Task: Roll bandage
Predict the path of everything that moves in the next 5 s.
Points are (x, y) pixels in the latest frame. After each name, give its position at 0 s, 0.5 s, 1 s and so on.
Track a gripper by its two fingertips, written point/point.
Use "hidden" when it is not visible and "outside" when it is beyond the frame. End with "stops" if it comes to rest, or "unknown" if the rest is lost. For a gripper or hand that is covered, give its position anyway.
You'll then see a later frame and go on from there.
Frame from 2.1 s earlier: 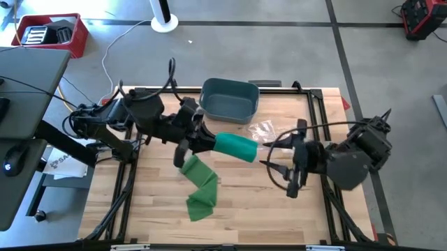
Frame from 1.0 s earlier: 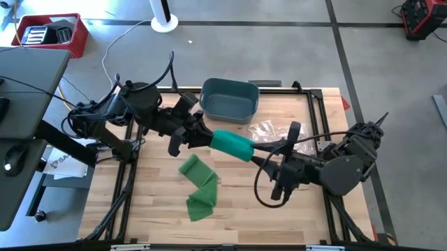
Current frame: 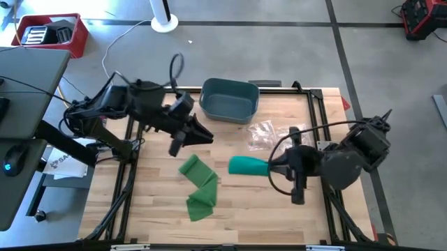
teal rolled bandage: (249, 166) (267, 175) (265, 176) (265, 179) (269, 183) (273, 186) stops
clear plastic bag: (261, 135) (261, 135) (261, 135) (261, 135) (261, 135) (261, 135) (261, 135) (262, 136) (251, 144) (241, 155) (242, 156)
robot's left gripper: (212, 137)/(212, 142) (219, 140)/(219, 145) (218, 146)/(219, 151) (220, 139)/(221, 144) (223, 141)/(224, 145) (224, 141)/(225, 146) (223, 145)/(224, 150) (222, 151)/(223, 156) (218, 141)/(219, 147) (247, 160)/(243, 170) (245, 159)/(240, 173)
robot's right gripper: (262, 166)/(262, 166) (284, 175)/(284, 175) (265, 170)/(265, 170) (269, 177)/(269, 177) (277, 182)/(279, 178) (286, 182)/(289, 176) (275, 166)/(277, 158) (269, 153)/(269, 151) (255, 155)/(255, 155) (249, 163)/(249, 163) (245, 162)/(245, 162)

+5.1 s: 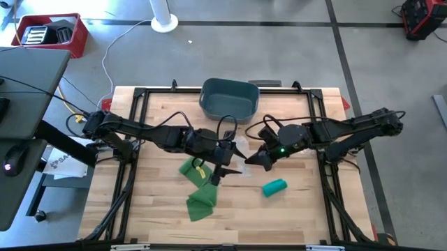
clear plastic bag: (242, 156) (247, 160) (236, 141) (228, 123) (223, 115) (222, 123) (224, 135) (225, 146) (221, 141) (217, 136) (216, 138)
robot's left gripper: (246, 158)/(241, 172) (247, 160)/(246, 165) (232, 134)/(232, 135) (218, 113)/(218, 113) (216, 115)/(216, 115) (195, 107)/(195, 116) (222, 128)/(220, 143) (227, 138)/(226, 140) (213, 119)/(213, 119) (213, 121)/(213, 121) (213, 123)/(213, 123)
robot's right gripper: (245, 162)/(245, 162) (243, 162)/(243, 162) (252, 136)/(252, 136) (223, 122)/(227, 109) (225, 114)/(225, 114) (234, 123)/(234, 123) (231, 138)/(231, 138) (231, 143)/(231, 143) stops

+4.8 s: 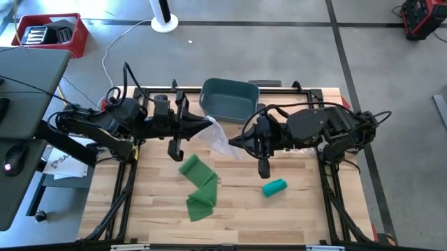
clear plastic bag: (216, 137) (215, 139) (214, 141) (213, 142) (214, 142) (214, 143) (213, 144) (215, 147) (215, 147) (212, 148) (208, 144)
robot's left gripper: (213, 122)/(213, 122) (213, 123)/(213, 123) (213, 124)/(213, 124) (214, 125)/(214, 125) (214, 129)/(214, 129) (214, 129)/(214, 129) (202, 125)/(201, 129) (214, 129)/(211, 140) (212, 133)/(212, 133) (209, 130)/(209, 131) (205, 127)/(205, 127)
robot's right gripper: (230, 142)/(230, 142) (230, 142)/(230, 142) (223, 115)/(223, 115) (208, 127)/(209, 120) (211, 126)/(213, 118) (212, 129)/(212, 128) (213, 131)/(214, 131) (213, 135)/(213, 135) (214, 135)/(214, 135) (217, 141)/(217, 140) (231, 160)/(232, 159)

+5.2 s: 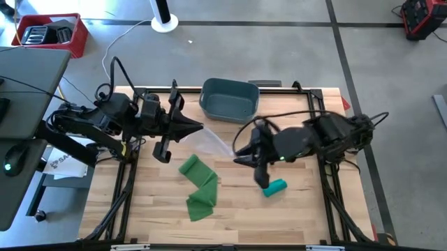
clear plastic bag: (207, 142) (208, 144) (207, 153) (210, 151) (211, 150) (211, 151) (211, 151) (225, 145) (226, 154) stops
robot's left gripper: (204, 127)/(204, 127) (206, 130)/(206, 130) (209, 132)/(209, 132) (209, 134)/(209, 134) (209, 135)/(209, 135) (209, 136)/(209, 136) (209, 135)/(209, 135) (213, 127)/(213, 133) (235, 142)/(234, 149) (234, 143)/(234, 150) (235, 148)/(235, 155)
robot's right gripper: (235, 161)/(236, 156) (225, 140)/(227, 130) (224, 149)/(225, 139) (224, 150)/(224, 141) (222, 148)/(222, 138) (225, 146)/(226, 136) (217, 150)/(218, 142) (241, 140)/(241, 140) (239, 152)/(239, 152) (240, 154)/(240, 154) (240, 156)/(240, 156)

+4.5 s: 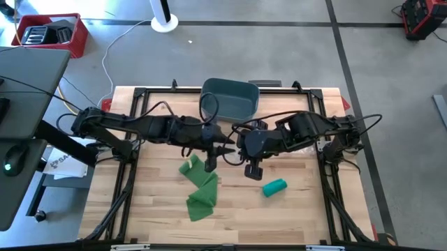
clear plastic bag: (227, 153) (228, 152) (229, 151) (230, 151) (230, 150) (228, 150) (225, 150) (223, 150) (223, 154) (223, 159) (224, 164)
robot's left gripper: (234, 143)/(234, 150) (235, 148)/(235, 155) (232, 151)/(232, 153) (229, 153)/(229, 153) (230, 154)/(230, 154) (233, 145)/(233, 145) (226, 144)/(226, 144) (217, 142)/(217, 142) (217, 147)/(217, 147) (217, 152)/(217, 152) (219, 158)/(219, 158)
robot's right gripper: (240, 154)/(240, 154) (240, 156)/(240, 156) (238, 158)/(238, 158) (242, 157)/(243, 147) (236, 164)/(235, 153) (240, 185)/(237, 174) (231, 167)/(231, 156) (264, 182)/(263, 170) (287, 202)/(285, 193) (286, 192)/(283, 180) (278, 192)/(276, 183)

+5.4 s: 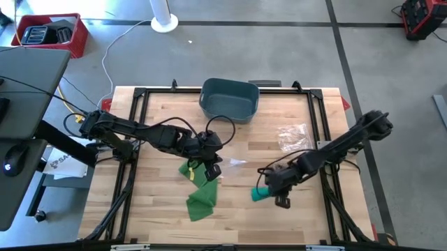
teal rolled bandage: (264, 192) (257, 155) (234, 147) (238, 154) (243, 159) (244, 157) (244, 157) (243, 159) (241, 158) (240, 156) (239, 154)
clear plastic bag: (224, 168) (225, 173) (222, 173) (221, 169) (220, 162) (224, 156) (228, 153) (231, 151) (234, 146) (234, 143) (233, 141)
robot's left gripper: (220, 159)/(220, 159) (221, 163)/(221, 163) (225, 165)/(225, 165) (226, 160)/(226, 160) (233, 155)/(233, 155) (234, 149)/(234, 149) (235, 147)/(235, 147) (235, 151)/(235, 151) (239, 151)/(239, 151) (235, 153)/(235, 153) (234, 150)/(234, 150)
robot's right gripper: (273, 196)/(273, 195) (268, 160)/(268, 159) (244, 141)/(244, 140) (250, 147)/(250, 147) (253, 158)/(252, 157) (257, 152)/(257, 151) (258, 163)/(258, 162) (253, 167)/(254, 166) (247, 169)/(247, 168) (251, 164)/(252, 163) (244, 162)/(246, 160)

